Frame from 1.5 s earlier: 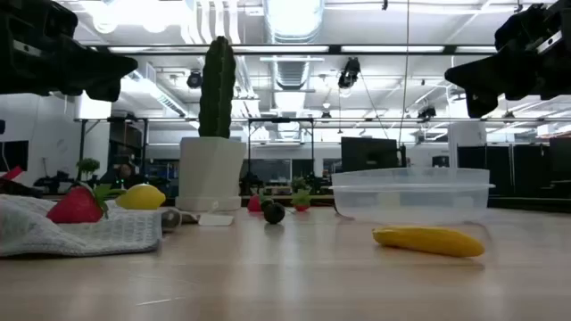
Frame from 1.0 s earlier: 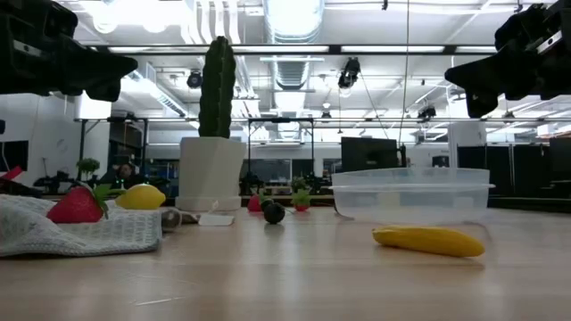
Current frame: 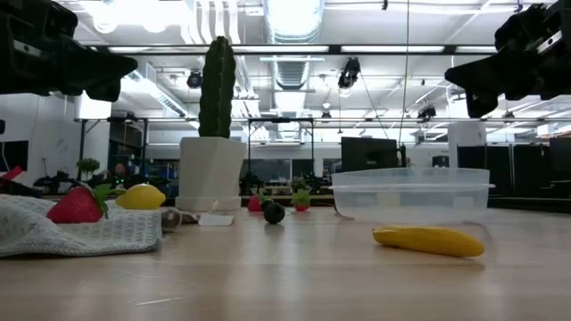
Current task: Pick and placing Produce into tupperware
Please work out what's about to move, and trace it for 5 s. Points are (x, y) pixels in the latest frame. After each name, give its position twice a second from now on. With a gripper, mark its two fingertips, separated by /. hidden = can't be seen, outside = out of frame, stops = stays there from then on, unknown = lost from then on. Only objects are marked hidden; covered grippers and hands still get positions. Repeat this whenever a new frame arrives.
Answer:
robot's left gripper: (132, 78)/(132, 78) (132, 78)/(132, 78) (132, 78)/(132, 78) (132, 78)/(132, 78) (132, 78)/(132, 78) (133, 72)/(133, 72) (146, 95)/(146, 95) (152, 99)/(152, 99) (152, 85)/(151, 83) stops
robot's right gripper: (445, 76)/(445, 76) (445, 76)/(445, 76) (445, 76)/(445, 76) (445, 76)/(445, 76) (445, 76)/(445, 76) (441, 70)/(441, 70) (426, 81)/(427, 85) (375, 87)/(386, 87) (367, 130)/(379, 125) (369, 161)/(387, 156) (369, 173)/(391, 168)

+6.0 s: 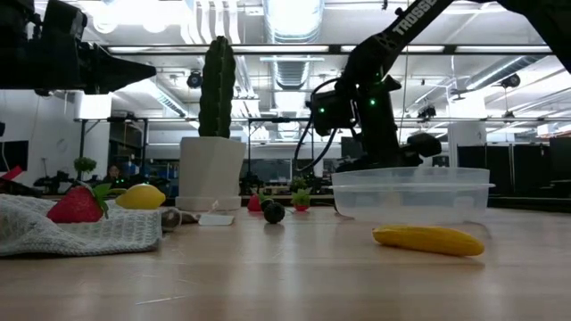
yellow lemon: (388, 200) (388, 200) (388, 200) (387, 192) (383, 172) (381, 132) (382, 64) (392, 35) (404, 54) (413, 88) (410, 123)
robot's right gripper: (380, 198)/(403, 192) (378, 202)/(401, 196) (382, 208)/(405, 203) (384, 208)/(402, 203) (380, 197)/(397, 192) (360, 132)/(376, 131) (365, 52)/(375, 58) (380, 38)/(385, 46) (400, 70)/(402, 75) (404, 99)/(404, 103) (401, 145)/(402, 145)

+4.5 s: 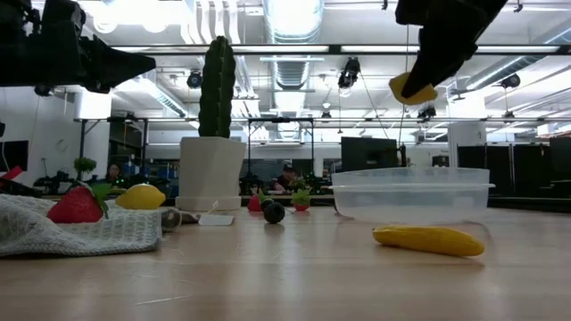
yellow lemon: (413, 88) (410, 123) (408, 158) (407, 182) (408, 190) (410, 197) (413, 198) (418, 199) (427, 199) stops
robot's right gripper: (404, 99)/(404, 103) (401, 145)/(402, 145) (404, 185)/(403, 181) (402, 202)/(401, 198) (402, 210)/(400, 205) (403, 210)/(401, 204) (389, 166)/(389, 165) (387, 80)/(386, 93) (423, 35)/(412, 59) outside (439, 22)/(429, 59)

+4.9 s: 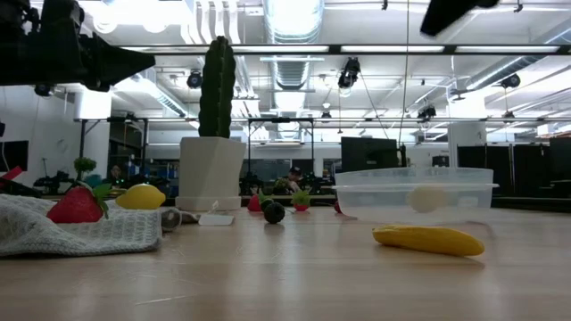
yellow banana: (428, 241) (428, 241) (428, 241) (428, 241) (429, 240) (430, 239) (408, 205) (392, 160) (387, 121) (386, 100) (405, 132)
robot's right gripper: outside/(428, 38) (409, 134)/(423, 144) (401, 208)/(426, 203) (413, 243)/(436, 231) (420, 253)/(442, 242) (440, 255)/(441, 254) (427, 233)/(427, 233) (380, 148)/(380, 148) (383, 120)/(383, 120) (387, 98)/(387, 98) (406, 138)/(406, 138)

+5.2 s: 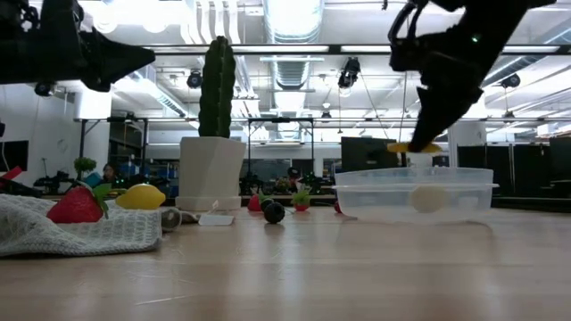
yellow banana: (414, 148) (429, 166) (444, 186) (446, 194) (450, 205) stops
robot's left gripper: (151, 70)/(151, 68) (149, 58)/(149, 57) (148, 54)/(148, 53) (148, 54)/(148, 52) (148, 53)/(148, 52) (147, 53)/(147, 51) (147, 51)/(147, 50) stops
robot's right gripper: (413, 152)/(413, 152) (428, 170)/(428, 170) (440, 181)/(440, 181) (442, 182)/(441, 182) (442, 182)/(441, 182) (382, 122)/(383, 120) (342, 139)/(343, 140) (323, 175)/(323, 174) (320, 200)/(319, 198) (323, 209)/(322, 207) (326, 209)/(326, 209)

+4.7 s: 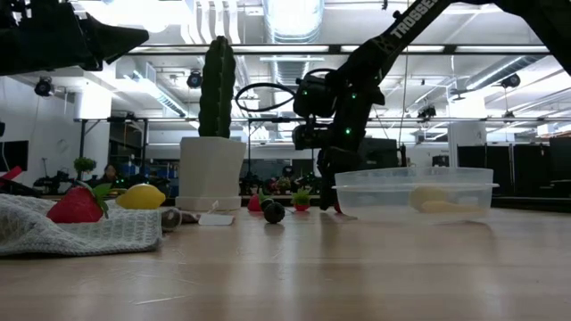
dark red cherry: (341, 207) (343, 204) (343, 184) (352, 136) (378, 121) (403, 157) (415, 180) (419, 195) (418, 203) stops
robot's left gripper: (145, 48)/(145, 47) (145, 48)/(145, 47) (145, 47)/(145, 46) (143, 44)/(144, 43) (143, 43)/(143, 42) (142, 40)/(142, 39) (139, 35)/(140, 33) stops
robot's right gripper: (323, 209)/(322, 207) (327, 209)/(327, 209) (325, 189)/(325, 189) (329, 124)/(329, 124) (370, 122)/(370, 122) (389, 159)/(389, 159) (393, 186)/(393, 186) (397, 201)/(397, 201) (399, 201)/(399, 201) (393, 192)/(392, 193) (345, 138)/(345, 141)

